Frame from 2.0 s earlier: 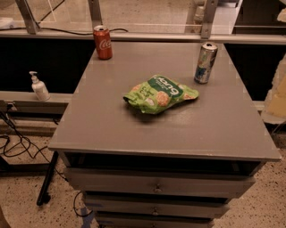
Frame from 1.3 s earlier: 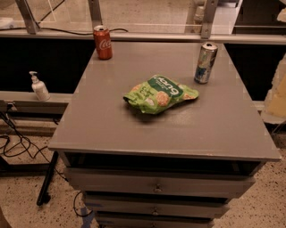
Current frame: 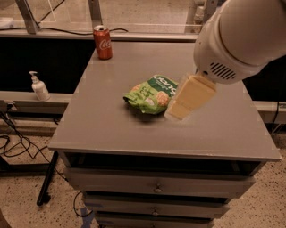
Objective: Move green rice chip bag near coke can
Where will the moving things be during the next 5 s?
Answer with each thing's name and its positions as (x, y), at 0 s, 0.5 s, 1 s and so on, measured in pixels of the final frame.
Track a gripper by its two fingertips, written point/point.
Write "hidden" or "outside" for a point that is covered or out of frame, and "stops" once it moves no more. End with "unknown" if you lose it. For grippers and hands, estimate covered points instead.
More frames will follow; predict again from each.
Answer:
green rice chip bag: (159, 94) (159, 94) (159, 94) (159, 94) (159, 94) (159, 94) (161, 87) (164, 79) (164, 77) (154, 63) (150, 58)
robot gripper with tan fingers: (171, 118)/(199, 45) (164, 115)/(196, 43) (145, 116)/(180, 56) (142, 124)/(175, 72) (140, 129)/(174, 82) (141, 123)/(173, 83) (146, 106)/(170, 78) (151, 88)/(166, 73) (157, 81)/(164, 73) (148, 65)/(156, 56) (145, 60)/(152, 50)

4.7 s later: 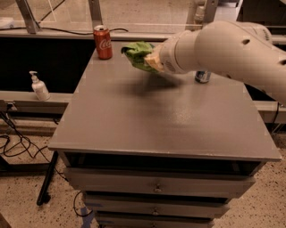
green rice chip bag: (151, 58) (149, 58) (145, 55) (141, 54) (143, 57) (137, 58) (132, 57) (129, 55) (126, 54) stops
robot gripper with tan fingers: (146, 60)/(153, 51) (145, 60)/(152, 50) (142, 57)/(149, 47) (138, 55)/(144, 46) (140, 59)/(145, 49) (135, 61)/(139, 51) (130, 62)/(132, 53) (127, 61)/(129, 51) (124, 59)/(126, 49) (125, 57)/(126, 48) (126, 62)/(125, 43)

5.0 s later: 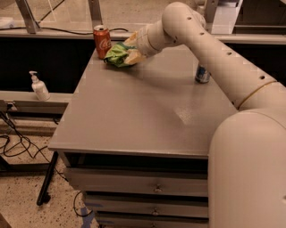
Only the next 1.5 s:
robot gripper with tan fingers: (126, 62)/(125, 43) (131, 68)/(130, 24) (139, 60)/(141, 5) (160, 44)/(167, 1)

